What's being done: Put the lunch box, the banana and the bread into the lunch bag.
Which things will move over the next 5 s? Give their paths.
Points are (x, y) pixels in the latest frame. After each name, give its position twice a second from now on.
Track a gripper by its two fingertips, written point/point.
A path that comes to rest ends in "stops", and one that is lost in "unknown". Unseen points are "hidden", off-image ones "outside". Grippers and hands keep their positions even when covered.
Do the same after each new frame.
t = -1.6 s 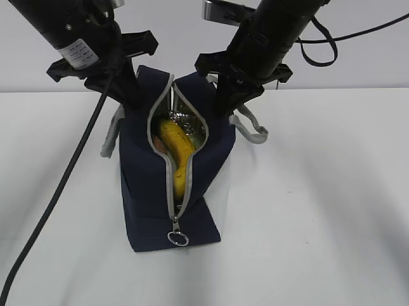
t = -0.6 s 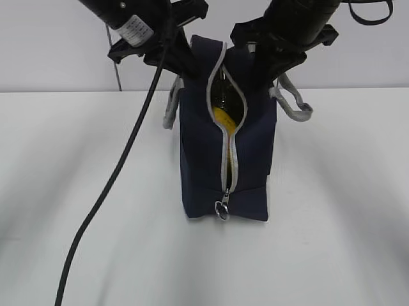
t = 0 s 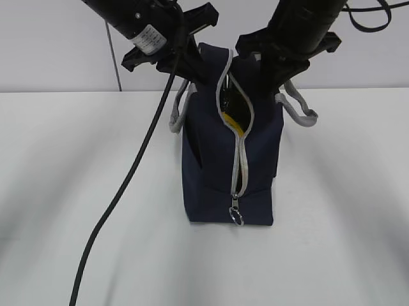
robot's left gripper: (206, 78)/(206, 78) (198, 86)/(212, 80) (181, 80)/(210, 69) (161, 48)/(192, 37) (142, 61)/(175, 51) (115, 87)/(147, 79) (110, 92)/(142, 85) (109, 93)/(140, 86) (104, 95)/(135, 90) stops
robot's right gripper: (266, 87)/(266, 87) (252, 97)/(270, 96) (247, 87)/(278, 86) (262, 52)/(294, 54) (301, 98)/(334, 99) (314, 190)/(342, 178) (297, 240)/(319, 218) outside/(268, 280) (244, 294)/(255, 263) (234, 255)/(242, 237) (235, 239)/(244, 222)

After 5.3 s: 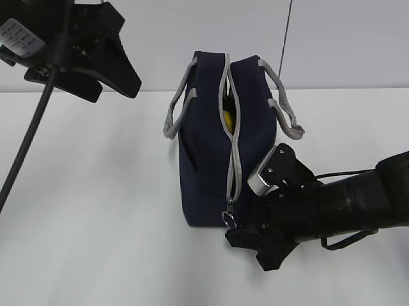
navy lunch bag: (227, 140) (227, 140) (227, 141) (227, 141) (229, 142) (231, 142) (231, 142) (230, 139) (228, 134) (226, 129) (225, 126)
robot's left gripper: (104, 95)/(134, 90) (103, 95)/(133, 91) (103, 95)/(133, 91) (103, 95)/(133, 91) (104, 95)/(134, 91) (104, 95)/(134, 91) (104, 95)/(133, 91) (105, 95)/(133, 91) (107, 89)/(135, 87) (125, 78)/(151, 76) (156, 120)/(178, 119)
robot's right gripper: (233, 240)/(240, 226) (232, 227)/(236, 219) (239, 223)/(239, 223) (249, 226)/(249, 226) (264, 237)/(264, 237) (267, 252)/(267, 252) (262, 209)/(262, 209) (250, 169)/(250, 169) (244, 130)/(244, 130) (244, 100)/(244, 100) (241, 86)/(241, 86)

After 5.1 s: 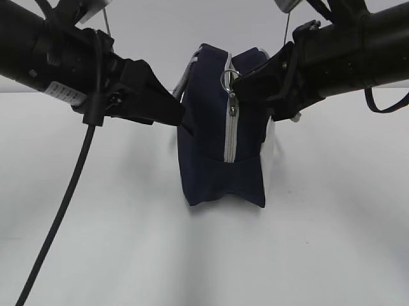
robot's left gripper: (159, 119)/(180, 118) (165, 105)/(185, 107) (170, 91)/(190, 96) (173, 98)/(198, 100) (182, 95)/(202, 96) (195, 102)/(207, 102) (209, 111)/(209, 111) (208, 120)/(208, 120) (208, 121)/(208, 121) (208, 123)/(208, 123) (208, 125)/(208, 125)
robot's right gripper: (241, 88)/(241, 88) (239, 76)/(239, 76) (239, 74)/(239, 74) (239, 74)/(239, 74) (239, 74)/(239, 74) (239, 74)/(239, 74) (238, 75)/(238, 75) (242, 67)/(242, 67) (240, 58)/(240, 58) (235, 62)/(235, 62) (236, 65)/(236, 65)

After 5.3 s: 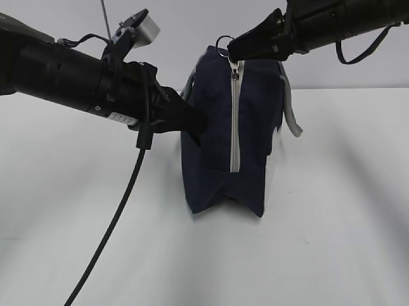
navy lunch bag: (230, 130) (231, 132) (231, 134) (232, 135) (232, 136) (233, 139) (234, 143) (235, 146) stops
robot's left gripper: (207, 126)/(207, 126) (207, 128)/(208, 128) (207, 131)/(207, 131) (208, 134)/(208, 134) (208, 135)/(208, 135) (212, 147)/(212, 147) (213, 157)/(214, 157) (208, 157)/(210, 157) (169, 93)/(186, 77) (167, 73)/(186, 60) (179, 68)/(198, 54)
robot's right gripper: (236, 50)/(236, 50) (245, 47)/(245, 47) (249, 35)/(249, 35) (249, 47)/(249, 47) (241, 48)/(241, 48) (243, 34)/(243, 34) (254, 38)/(254, 38) (254, 34)/(254, 34) (253, 35)/(253, 35) (254, 39)/(254, 39) (254, 41)/(254, 41)

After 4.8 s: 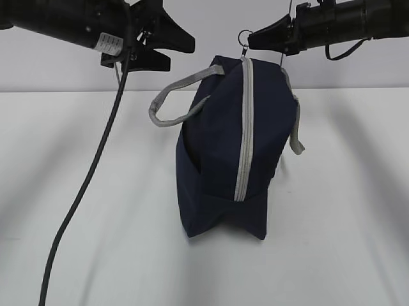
robot's left gripper: (173, 64)/(191, 49) (189, 77)/(209, 68) (191, 67)/(212, 57) (207, 69)/(227, 58) (223, 66)/(228, 64) (225, 66)/(226, 66) (226, 68)/(227, 67) (227, 72)/(227, 71) (229, 71)/(229, 71) (229, 73)/(230, 72) (230, 67)/(230, 67)
robot's right gripper: (255, 40)/(255, 40) (252, 38)/(252, 38) (252, 36)/(252, 36) (252, 39)/(252, 39) (253, 46)/(253, 46) (256, 59)/(256, 59) (251, 64)/(251, 64) (251, 67)/(251, 67) (270, 64)/(270, 64) (252, 65)/(252, 65) (250, 78)/(250, 78)

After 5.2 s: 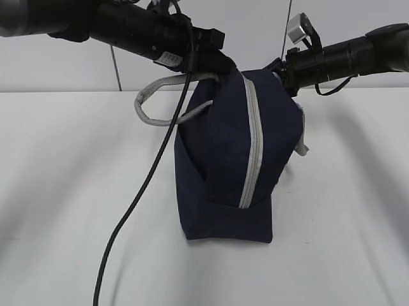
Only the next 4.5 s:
navy lunch bag: (234, 152) (235, 153) (237, 154) (222, 157) stops
robot's left gripper: (230, 67)/(230, 66) (230, 66)/(230, 66) (229, 66)/(236, 64) (203, 59)/(227, 48) (147, 73)/(174, 70) (113, 86)/(141, 85) (89, 50)/(114, 47) (27, 77)/(57, 77) outside outside
robot's right gripper: (251, 84)/(251, 84) (251, 93)/(251, 93) (251, 93)/(252, 90) (260, 80)/(268, 75) (268, 52)/(281, 63) (293, 49)/(318, 62) (329, 74)/(364, 82) (388, 96)/outside outside outside

